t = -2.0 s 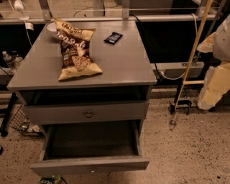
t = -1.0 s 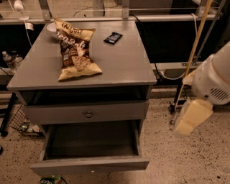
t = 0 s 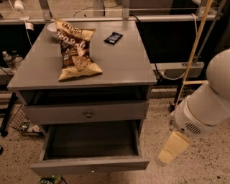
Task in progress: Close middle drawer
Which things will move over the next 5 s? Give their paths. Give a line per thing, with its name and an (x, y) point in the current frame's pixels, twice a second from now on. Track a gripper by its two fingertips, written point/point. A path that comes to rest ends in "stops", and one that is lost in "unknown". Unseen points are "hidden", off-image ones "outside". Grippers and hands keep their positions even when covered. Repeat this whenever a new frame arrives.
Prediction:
robot gripper: (172, 115)/(160, 163) (167, 130)/(151, 170) (157, 146)/(139, 179) (149, 156)/(131, 183) (148, 161)/(129, 183) (146, 167)/(128, 183) (144, 173)/(129, 183) (144, 174)/(133, 183) (143, 173)/(134, 182) (142, 170)/(133, 179) (140, 168)/(133, 176)

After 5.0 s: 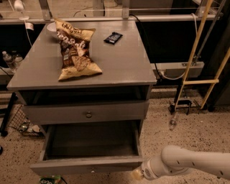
grey wooden drawer with knob: (91, 149) (91, 149) (91, 148) (92, 144) (92, 140) (92, 137) (92, 135) (92, 134) (93, 132) (93, 129) (93, 129)
robot gripper: (140, 168)/(133, 176) (139, 166)/(131, 171) (139, 164)/(132, 167) (135, 157)/(128, 160) (131, 151)/(124, 154) (128, 146)/(120, 149) (125, 143)/(118, 146) (126, 142)/(119, 144) (126, 138)/(120, 141) (128, 135)/(121, 137) (128, 134)/(121, 136)

